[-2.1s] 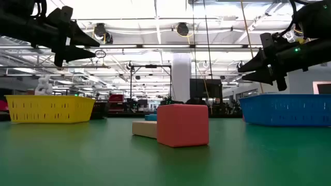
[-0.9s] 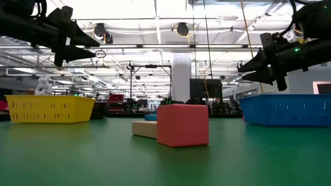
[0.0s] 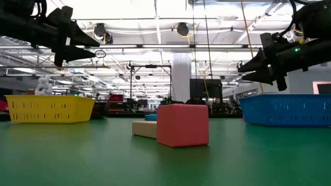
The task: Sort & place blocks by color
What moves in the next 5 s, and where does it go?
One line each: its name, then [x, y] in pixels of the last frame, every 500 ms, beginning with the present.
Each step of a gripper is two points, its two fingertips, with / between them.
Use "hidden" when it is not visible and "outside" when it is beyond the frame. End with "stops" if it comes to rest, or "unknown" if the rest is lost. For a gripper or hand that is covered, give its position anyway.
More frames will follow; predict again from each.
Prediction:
robot's left gripper: [97, 55]/[100, 45] [97, 55]/[100, 45] [97, 55]/[100, 45] [97, 53]/[101, 43] [98, 51]/[101, 38] [99, 44]/[101, 30] [101, 32]/[102, 16] [119, 22]/[123, 10] [141, 43]/[146, 38] [151, 71]/[155, 71] [154, 95]/[160, 97]

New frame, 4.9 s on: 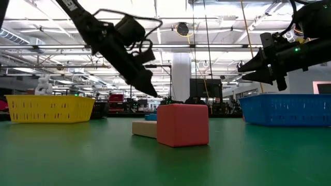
small blue block: [151, 118] [151, 118] [151, 118] [151, 118] [151, 118] [152, 118] [146, 110] [131, 89] [116, 69] hidden hidden
robot's left gripper: [153, 94]/[158, 97] [152, 105]/[161, 105] [148, 107]/[155, 111] [147, 110]/[153, 113] [147, 111]/[153, 114] [154, 117]/[159, 121] [151, 119]/[155, 120] [149, 100]/[152, 100] [115, 72]/[117, 72] [83, 100]/[86, 101] [80, 105]/[86, 106]
robot's right gripper: [242, 75]/[246, 81] [242, 75]/[246, 81] [242, 75]/[246, 81] [242, 75]/[246, 81] [242, 75]/[246, 81] [242, 76]/[246, 82] [242, 76]/[246, 82] [242, 76]/[246, 82] [242, 76]/[246, 82] [242, 76]/[246, 82] [240, 65]/[243, 72]

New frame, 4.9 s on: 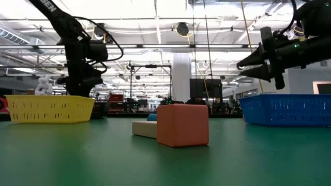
red rectangular block: hidden hidden hidden hidden hidden hidden hidden hidden hidden [212, 55] [204, 46]
red arch block: [252, 116] [252, 116] [252, 116] [252, 116] [252, 116] [252, 116] [252, 116] [247, 116] [242, 116] [238, 116] [238, 116]
robot's left gripper: [80, 105]/[85, 106] [80, 105]/[89, 106] [88, 91]/[96, 91] [123, 61]/[129, 57] [151, 28]/[156, 21] [157, 22]/[161, 14] [158, 21]/[163, 12] [159, 19]/[163, 11] [159, 25]/[163, 18] [173, 37]/[174, 36] [191, 42]/[190, 44]
robot's right gripper: [240, 69]/[244, 76] [239, 50]/[241, 59] [240, 37]/[241, 47] [235, 43]/[243, 56] [243, 71]/[258, 76] [256, 103]/[274, 104] [258, 115]/[271, 114] [262, 121]/[269, 121] [245, 104]/[249, 105] [211, 47]/[212, 53] [206, 46]/[208, 52]

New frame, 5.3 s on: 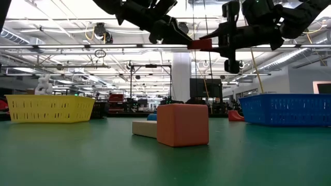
red rectangular block: [200, 44] [196, 43] [198, 37] [197, 37] [173, 41] [103, 60] [69, 91] [49, 113] [40, 116] stops
robot's left gripper: [192, 41]/[191, 43] [192, 40]/[191, 41] [191, 43]/[190, 43] [191, 43]/[190, 43] [171, 40]/[170, 39] [88, 60]/[87, 57] [50, 100]/[49, 100] [48, 104]/[48, 103] [48, 101]/[51, 97] [105, 55]/[108, 46] [129, 23]/[132, 13]
robot's right gripper: [200, 39]/[201, 46] [196, 34]/[196, 40] [196, 33]/[196, 42] [195, 27]/[196, 41] [204, 51]/[208, 66] [211, 70]/[217, 82] [233, 86]/[238, 90] [247, 96]/[251, 97] [250, 97]/[255, 99] [253, 101]/[259, 102] [251, 110]/[253, 109]

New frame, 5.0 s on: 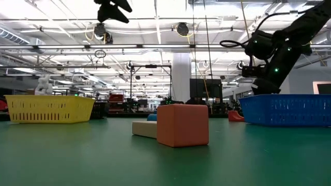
orange arch block: hidden hidden hidden hidden hidden hidden [239, 114] [223, 91] [218, 50] [244, 63] [271, 86]
robot's left gripper: [129, 23]/[132, 13] [128, 25]/[131, 16] [128, 25]/[131, 16] [128, 25]/[131, 16] [128, 25]/[131, 17] [129, 25]/[131, 17] [129, 25]/[131, 17] [129, 25]/[131, 17] [129, 25]/[130, 19] [127, 30]/[129, 25] [127, 30]/[129, 25]
robot's right gripper: [251, 110]/[253, 109] [250, 115]/[255, 115] [255, 118]/[258, 119] [250, 113]/[254, 115] [244, 107]/[257, 114] [245, 110]/[256, 116] [246, 115]/[249, 117] [229, 96]/[230, 97] [215, 46]/[215, 48] [249, 72]/[250, 74] [269, 87]/[274, 89]

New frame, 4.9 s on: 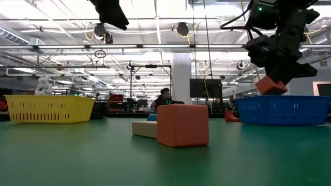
robot's left gripper: [127, 30]/[129, 25] [127, 30]/[129, 25] [127, 31]/[129, 25] [123, 43]/[127, 36] [119, 50]/[122, 42] [118, 49]/[120, 41] [118, 48]/[119, 41] [115, 49]/[115, 42] [115, 49]/[115, 42] [114, 50]/[116, 45] [112, 52]/[117, 48]
robot's right gripper: [271, 87]/[274, 89] [261, 80]/[275, 89] [234, 75]/[244, 84] [227, 76]/[237, 81] [200, 66]/[208, 71] [184, 89]/[191, 93] [175, 99]/[183, 103] [174, 114]/[182, 114] [177, 113]/[180, 114] [191, 67]/[193, 72] [245, 26]/[248, 36]

